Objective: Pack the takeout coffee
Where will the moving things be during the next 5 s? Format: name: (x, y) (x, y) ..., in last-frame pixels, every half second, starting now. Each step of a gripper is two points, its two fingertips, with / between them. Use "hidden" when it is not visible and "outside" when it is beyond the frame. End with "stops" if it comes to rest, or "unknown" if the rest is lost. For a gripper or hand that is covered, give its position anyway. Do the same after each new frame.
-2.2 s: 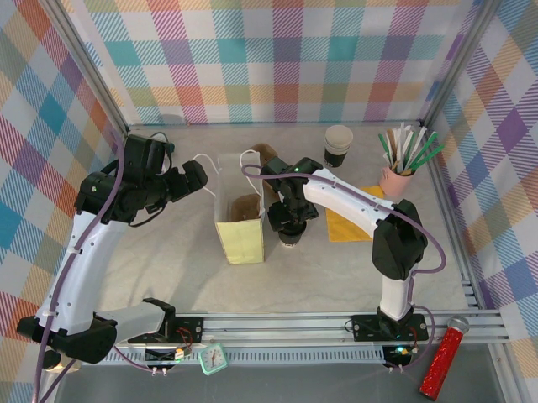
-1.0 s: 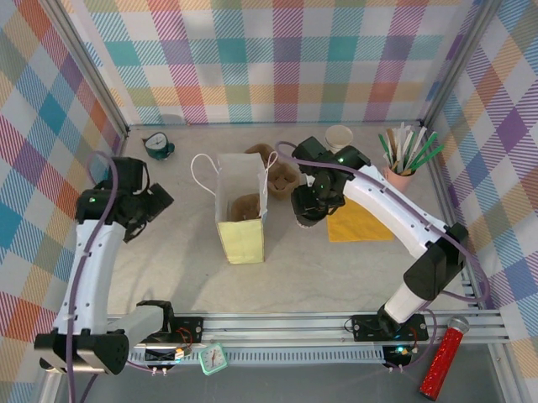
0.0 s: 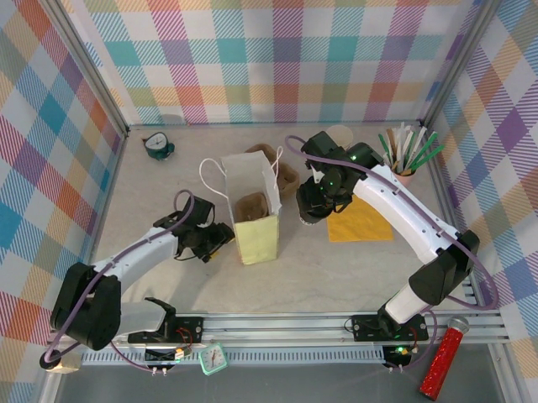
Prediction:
black lidded coffee cup: (313, 208) (315, 204) (317, 181) (314, 158) (283, 154) (271, 160) (285, 150) (268, 167) (264, 181) (259, 196) (258, 205)
robot's left gripper: (218, 252)/(231, 240) (220, 249)/(235, 237) (191, 212)/(207, 196) (191, 213)/(207, 197) (190, 213)/(206, 197) (188, 214)/(204, 198) (189, 214)/(204, 198) (187, 216)/(203, 200) (179, 190)/(196, 174) (185, 188)/(202, 174) (186, 188)/(203, 174)
robot's right gripper: (307, 205)/(331, 200) (311, 202)/(335, 197) (318, 179)/(344, 173) (315, 162)/(341, 156) (289, 157)/(312, 151) (274, 164)/(297, 157) (291, 153)/(315, 145) (269, 169)/(292, 162) (259, 186)/(281, 177) (253, 196)/(275, 185) (253, 206)/(273, 193)

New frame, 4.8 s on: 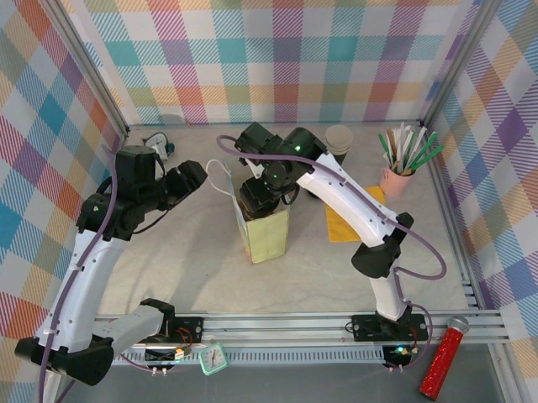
robot's left gripper: (185, 188)/(203, 174) (185, 188)/(203, 174) (183, 190)/(201, 176) (215, 187)/(221, 183) (226, 193)/(227, 193) (228, 196)/(228, 196) (219, 197)/(229, 191) (200, 188)/(226, 177) (161, 173)/(190, 155) (164, 195)/(193, 178) (168, 197)/(197, 180)
robot's right gripper: (253, 202)/(274, 190) (254, 208)/(274, 196) (254, 211)/(274, 198) (253, 211)/(273, 198) (251, 212)/(271, 201) (251, 212)/(272, 202) (249, 214)/(271, 205) stops

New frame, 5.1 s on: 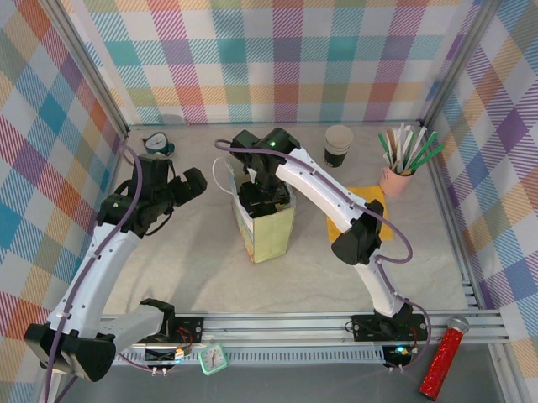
black lidded coffee cup: (261, 209) (260, 211) (261, 212) (261, 214) (262, 216) (263, 217) stops
robot's right gripper: (251, 212)/(273, 207) (251, 216)/(273, 210) (252, 217)/(274, 211) (253, 220)/(275, 214) (255, 223)/(277, 216) (256, 224)/(278, 217) (259, 226)/(280, 219) stops

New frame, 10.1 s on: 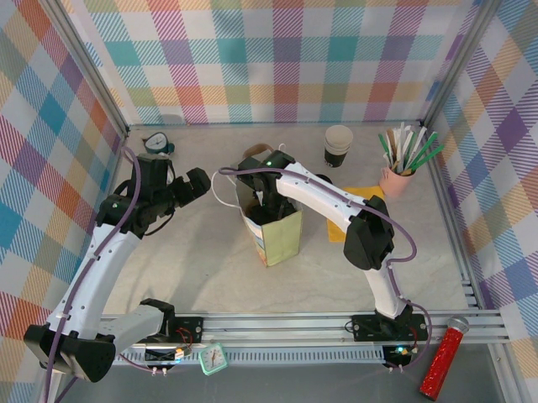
robot's right gripper: (264, 236)/(286, 229) (265, 238)/(286, 231) (264, 238)/(286, 231) (264, 238)/(286, 231) (265, 238)/(286, 231) (265, 238)/(286, 231) (265, 238)/(286, 230) (265, 237)/(286, 230) (266, 234)/(288, 226) (268, 225)/(290, 218) (265, 219)/(288, 212)

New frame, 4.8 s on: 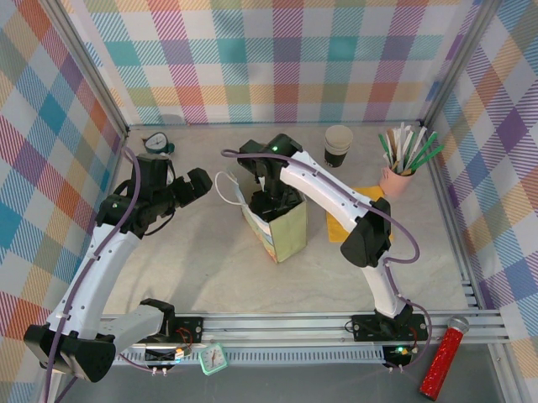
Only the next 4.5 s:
black lidded coffee cup: (271, 216) (271, 213) (271, 209) (273, 203) (277, 198) (280, 193) (284, 187) stops
robot's left gripper: (177, 198)/(204, 181) (178, 198)/(205, 181) (179, 198)/(206, 182) (180, 198)/(207, 182) (190, 172)/(210, 161) (234, 150)/(237, 148) (260, 150)/(260, 150) (269, 169)/(269, 169) stops
robot's right gripper: (266, 221)/(289, 213) (265, 219)/(288, 212) (261, 212)/(284, 205) (263, 202)/(287, 196) (268, 195)/(292, 190) (272, 191)/(297, 185) (276, 187)/(301, 182) stops

